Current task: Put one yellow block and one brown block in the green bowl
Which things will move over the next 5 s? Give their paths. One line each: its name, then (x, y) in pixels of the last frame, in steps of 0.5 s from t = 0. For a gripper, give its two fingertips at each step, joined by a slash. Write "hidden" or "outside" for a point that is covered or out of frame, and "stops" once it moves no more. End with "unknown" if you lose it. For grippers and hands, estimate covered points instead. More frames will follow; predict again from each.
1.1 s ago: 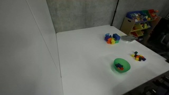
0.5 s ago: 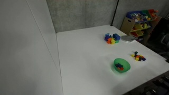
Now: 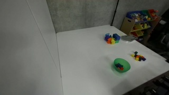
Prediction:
brown block: (140, 60) (140, 60) (140, 60) (140, 60) (140, 60) (140, 60) (140, 60) (140, 60) (140, 60) (139, 59) (138, 57)
gripper: (168, 29)/(157, 30) (156, 37)/(146, 37) (149, 46)/(140, 47) (148, 52)/(139, 53) (147, 53)/(138, 53) (146, 55)/(138, 55) (144, 58)/(136, 58) (143, 59)/(135, 58) (143, 60)/(135, 59) (141, 61)/(136, 60) (138, 58)/(134, 57)

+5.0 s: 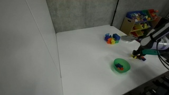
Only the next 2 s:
yellow block: (135, 57) (129, 55) (123, 62) (119, 69) (119, 69)
brown block: (138, 57) (132, 55) (126, 62) (125, 68) (125, 68)
gripper: (138, 58)/(134, 57) (133, 56)/(128, 56) (130, 58)/(124, 58) (137, 54)/(128, 54) (149, 43)/(139, 43)

